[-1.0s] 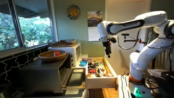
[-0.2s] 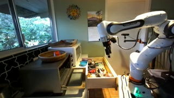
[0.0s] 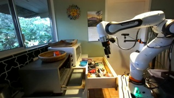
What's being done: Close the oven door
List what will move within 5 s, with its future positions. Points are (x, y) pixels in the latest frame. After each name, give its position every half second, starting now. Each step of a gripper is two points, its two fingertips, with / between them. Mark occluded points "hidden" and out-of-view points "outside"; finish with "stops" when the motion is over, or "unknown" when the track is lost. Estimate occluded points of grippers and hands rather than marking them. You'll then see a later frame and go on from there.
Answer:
toaster oven door: (76, 78) (76, 78) (76, 78) (76, 78) (76, 78) (76, 78) (76, 78) (76, 77) (75, 76) (74, 74) (72, 72)
gripper: (109, 54)/(108, 58) (104, 60)/(101, 61) (97, 64)/(94, 64) (95, 67)/(92, 65) (94, 67)/(90, 65) (90, 68)/(87, 66) (88, 69)/(85, 66) (86, 69)/(83, 66) (85, 68)/(83, 63) (82, 64)/(81, 59) (79, 62)/(78, 56)

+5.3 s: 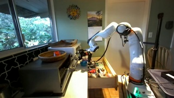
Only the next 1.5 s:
toaster oven door: (70, 70) (66, 70) stops
gripper: (76, 60)/(76, 54) (74, 61)/(75, 55) (79, 59)/(79, 55) (83, 52)/(83, 50)

